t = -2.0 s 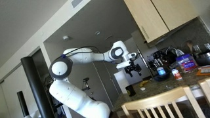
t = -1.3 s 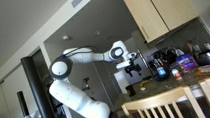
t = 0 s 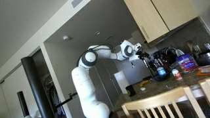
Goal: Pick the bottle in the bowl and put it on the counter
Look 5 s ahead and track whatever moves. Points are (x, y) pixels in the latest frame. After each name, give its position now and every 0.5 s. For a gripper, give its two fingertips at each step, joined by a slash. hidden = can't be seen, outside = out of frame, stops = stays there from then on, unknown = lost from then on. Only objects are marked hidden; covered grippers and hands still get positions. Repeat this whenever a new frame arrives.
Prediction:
gripper: (150, 58)/(144, 59) (149, 65)/(142, 66) (154, 68)/(147, 69) (156, 68)/(149, 70) (155, 67)/(149, 68) (156, 65)/(150, 66) (161, 67)/(155, 68) (164, 69)/(158, 70) (167, 71)/(161, 72) stops

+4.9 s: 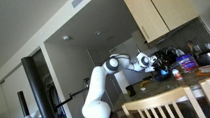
blue-labelled bottle: (164, 71) (164, 71) (164, 71) (165, 71) (167, 70) (161, 60) (152, 55) (150, 61) (150, 70) (149, 81) (152, 81)
gripper: (167, 71)/(161, 72) (166, 71)/(162, 72) (167, 70)/(161, 71) (169, 70)/(163, 71) (171, 70)/(166, 71) (163, 56)/(158, 57) (155, 52)/(150, 54) (152, 55)/(148, 57) (154, 68)/(149, 71) (153, 79)/(148, 80) (155, 80)/(149, 80)

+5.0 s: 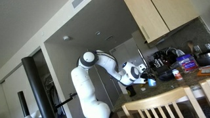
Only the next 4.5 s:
blue-labelled bottle: (152, 81) (158, 79) (162, 79) (161, 81) (160, 81) (168, 81) (175, 84) stops
gripper: (155, 80)/(149, 80) (161, 75)/(155, 76) (164, 75)/(158, 76) (162, 73)/(155, 74) (160, 73)/(153, 75) (173, 74)/(166, 76) (167, 64)/(161, 69) (153, 52)/(147, 59) stops

